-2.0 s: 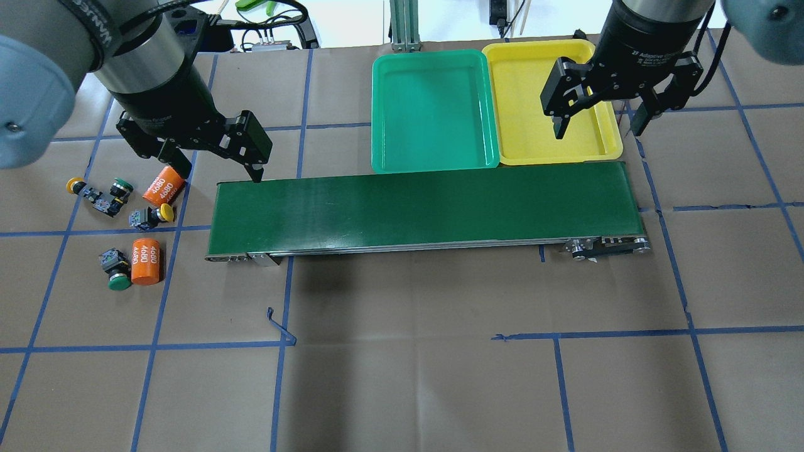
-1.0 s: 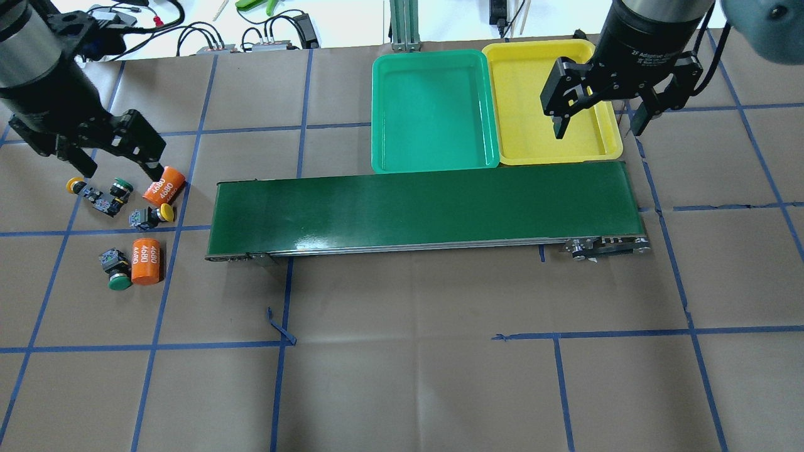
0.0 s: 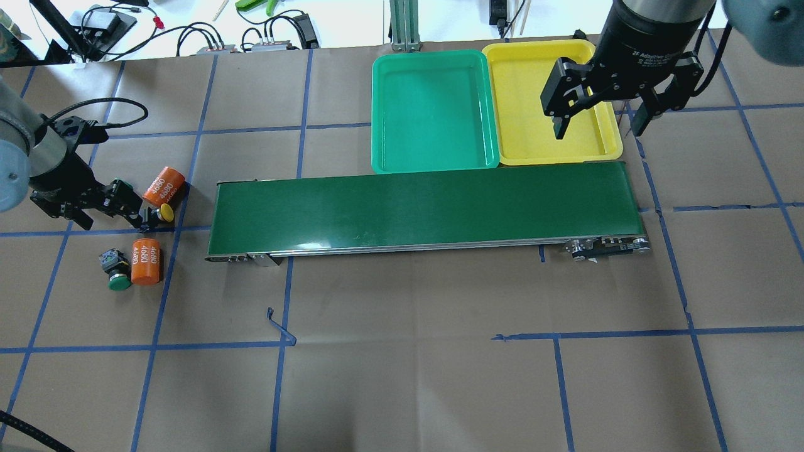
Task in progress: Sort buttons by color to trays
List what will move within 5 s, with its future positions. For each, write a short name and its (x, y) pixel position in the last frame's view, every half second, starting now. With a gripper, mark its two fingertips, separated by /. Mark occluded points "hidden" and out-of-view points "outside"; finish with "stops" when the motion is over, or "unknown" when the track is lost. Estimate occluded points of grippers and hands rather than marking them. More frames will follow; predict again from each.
orange cylinder: (146, 261) (146, 261) (145, 262) (144, 262) (171, 241) (199, 218) (226, 203) (250, 208) (266, 213) (284, 214) (318, 212)
robot's left gripper: (93, 224)/(139, 222) (117, 247)/(159, 244) (129, 261)/(160, 259) (137, 262)/(160, 260) (136, 225)/(159, 225) (185, 194)/(205, 202) (234, 194)/(245, 210) (264, 193)/(264, 214) (265, 199)/(262, 229) (220, 176)/(229, 213) (155, 154)/(181, 181)
robot's right gripper: (560, 133)/(631, 131) (560, 134)/(630, 132) (560, 134)/(630, 132) (560, 134)/(630, 132) (560, 134)/(630, 132) (560, 134)/(630, 132) (560, 134)/(630, 132) (559, 137)/(629, 132) (546, 163)/(603, 137) (519, 204)/(551, 158) (526, 217)/(526, 164)

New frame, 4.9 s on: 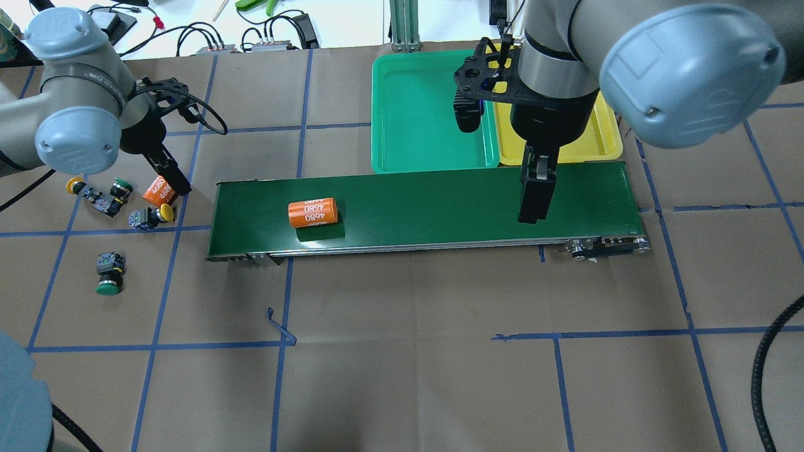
orange cylinder: (313, 212) (335, 211) (364, 209) (388, 208) (420, 207) (445, 206) (467, 204) (494, 203) (520, 202) (543, 201) (564, 200)
orange cylinder: (163, 186) (163, 186) (162, 186) (160, 184) (169, 163) (230, 186) (259, 203) (288, 212) (312, 212) (335, 210) (355, 208)
robot's left gripper: (164, 161)/(187, 191) (142, 153)/(173, 174) (145, 178)/(175, 194) (154, 183)/(170, 193) (167, 164)/(179, 178) (228, 181)/(231, 201) (262, 199)/(261, 222) (250, 184)/(253, 223) (174, 184)/(187, 218) (145, 187)/(153, 220) (153, 193)/(159, 227)
robot's right gripper: (525, 217)/(531, 164) (521, 208)/(509, 157) (515, 204)/(501, 154) (514, 201)/(504, 149) (515, 199)/(506, 146) (515, 200)/(507, 147) (514, 200)/(507, 147) (514, 200)/(506, 148) (513, 201)/(505, 149) (509, 201)/(501, 149) (471, 193)/(466, 144)

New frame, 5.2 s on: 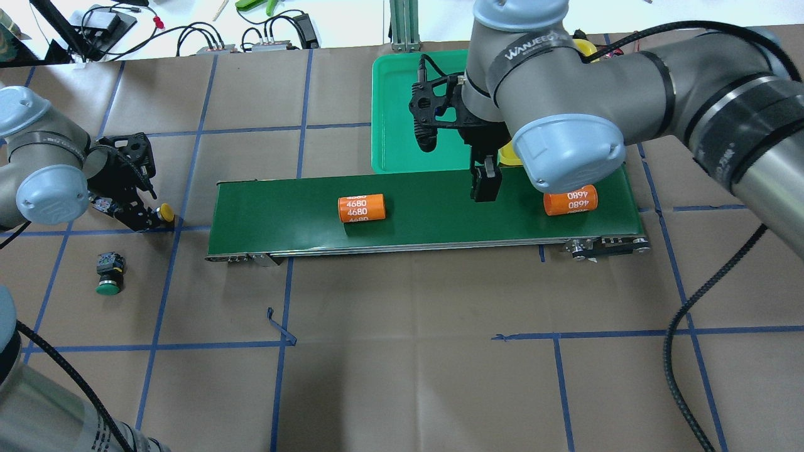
orange cylinder: (570, 200) (616, 197) (638, 196) (690, 201) (690, 201) (690, 201) (690, 201) (690, 201) (690, 201) (690, 201) hidden
orange cylinder: (362, 208) (405, 206) (427, 205) (458, 203) (483, 202) (514, 200) (534, 200) hidden hidden hidden hidden
yellow push button: (152, 217) (152, 217) (150, 202) (212, 191) (261, 204) (292, 217) (312, 215) (337, 214) (366, 212) (394, 210) (420, 209)
green push button: (109, 274) (109, 274) (109, 274) (109, 274) (109, 274) (109, 274) (109, 274) (110, 274) (110, 275) (116, 267) (137, 238)
robot's left gripper: (154, 199)/(160, 231) (154, 210)/(158, 227) (160, 194)/(163, 209) (223, 185)/(223, 201) (265, 204)/(264, 220) (239, 188)/(238, 226) (147, 204)/(160, 236) (89, 237)/(118, 253) (93, 262)/(127, 269) (106, 269)/(124, 272) (108, 236)/(125, 243)
robot's right gripper: (462, 192)/(458, 142) (464, 193)/(459, 142) (477, 200)/(472, 147) (479, 199)/(473, 146) (479, 203)/(473, 150) (481, 212)/(475, 160) (467, 203)/(466, 153) (440, 204)/(441, 156) (400, 214)/(403, 167) (393, 228)/(396, 185) (415, 219)/(416, 182)

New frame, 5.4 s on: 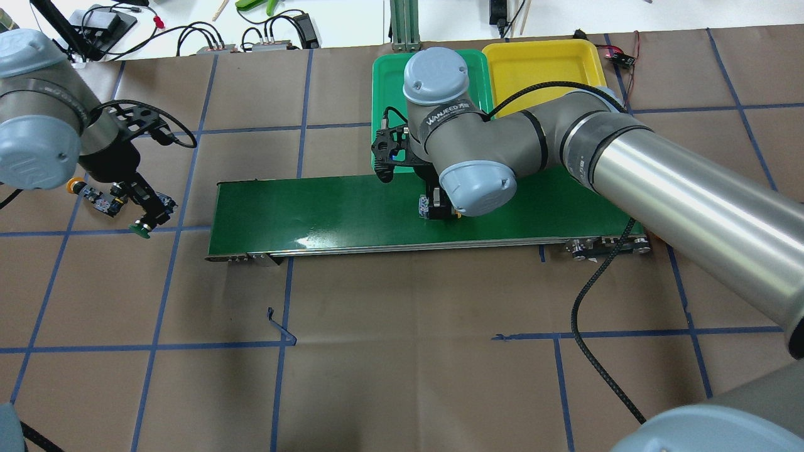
yellow push button: (440, 207) (466, 201) (492, 188) (521, 156) (549, 123) (555, 111) (546, 131) (546, 132) (546, 132) hidden hidden
green push button: (153, 216) (223, 207) (262, 204) (282, 205) (307, 206) (332, 205) (353, 203) (385, 202) (409, 201) (435, 200) (462, 200)
green push button: (114, 197) (114, 197) (114, 197) (114, 197) (114, 197) (114, 197) (114, 197) (115, 197) (116, 197) (119, 198) (146, 184)
robot's left gripper: (153, 208)/(165, 221) (234, 198)/(237, 217) (266, 194)/(264, 214) (256, 176)/(254, 214) (152, 165)/(168, 201) (92, 194)/(116, 219) (91, 191)/(116, 214) (91, 170)/(115, 193) (108, 182)/(129, 203) (121, 193)/(130, 203) (139, 177)/(146, 189)
robot's right gripper: (436, 213)/(436, 179) (464, 207)/(463, 186) (488, 199)/(486, 181) (521, 164)/(518, 145) (555, 121)/(550, 103) (553, 119)/(548, 101) (555, 119)/(547, 81) (519, 137)/(515, 95) (462, 165)/(465, 121) (432, 200)/(430, 158) (458, 216)/(446, 175)

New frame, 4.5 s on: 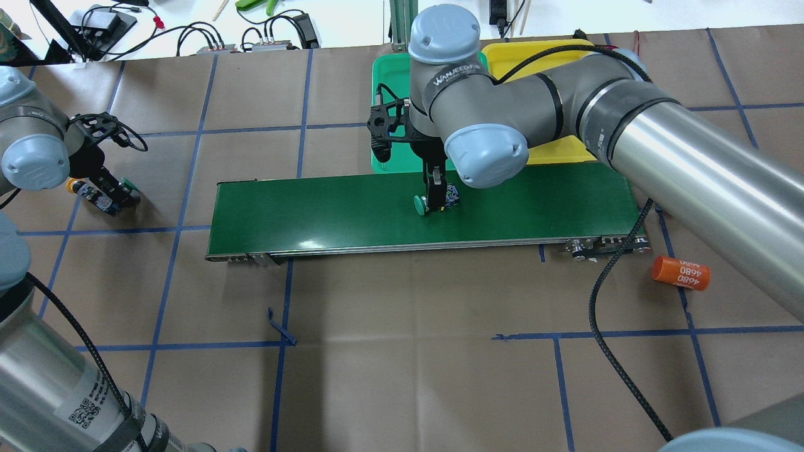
green push button: (437, 200) (464, 201) (493, 188) (521, 169) (533, 146) (495, 123) (446, 128) (425, 148) stops
green push button: (119, 198) (148, 183) (193, 187) (247, 202) (292, 211) (317, 209) (339, 208) (370, 206) (385, 205) (411, 203) (447, 202)
robot's left gripper: (121, 192)/(130, 202) (143, 177)/(151, 189) (230, 180)/(232, 196) (274, 200)/(273, 217) (239, 183)/(239, 220) (176, 175)/(168, 212) (128, 171)/(107, 207) (107, 168)/(81, 202) (105, 181)/(79, 213) (98, 196)/(86, 213) (94, 190)/(87, 203)
robot's right gripper: (434, 202)/(430, 160) (460, 216)/(448, 175) (489, 204)/(478, 170) (519, 186)/(514, 172) (536, 145)/(531, 129) (479, 127)/(476, 113) (428, 132)/(425, 113) (444, 133)/(436, 91) (458, 158)/(455, 116) (448, 183)/(451, 142) (442, 209)/(439, 167)

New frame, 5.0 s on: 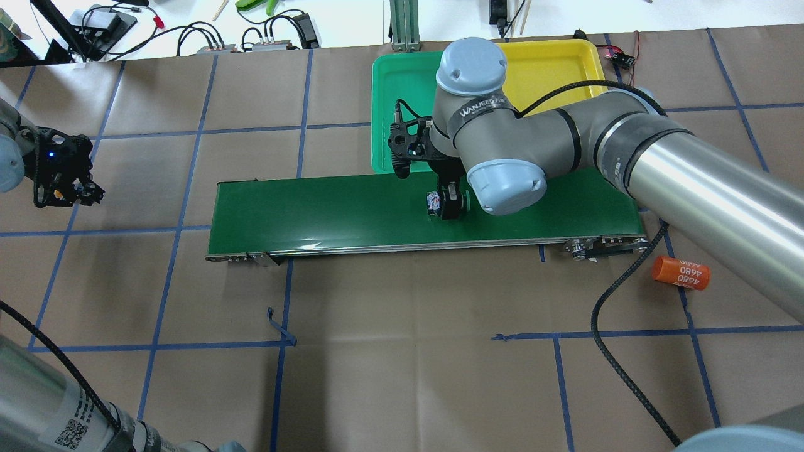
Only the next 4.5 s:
green push button: (450, 202) (475, 201) (500, 191) (531, 160) (530, 124) (473, 109) (437, 119) (432, 126) (432, 126) hidden
yellow push button: (82, 190) (148, 180) (216, 192) (262, 202) (284, 205) (311, 204) (341, 202) (369, 200) (396, 199) (423, 198)
robot's left gripper: (98, 190)/(91, 203) (163, 180)/(159, 193) (239, 191)/(238, 204) (264, 197)/(265, 220) (236, 189)/(258, 222) (192, 193)/(239, 213) (177, 188)/(236, 194) (184, 172)/(245, 170) stops
robot's right gripper: (444, 210)/(441, 168) (471, 214)/(466, 172) (502, 199)/(499, 179) (541, 172)/(538, 154) (528, 121)/(525, 102) (465, 102)/(463, 85) (434, 116)/(432, 87) (464, 127)/(460, 87) (504, 186)/(498, 142) (469, 190)/(468, 145)

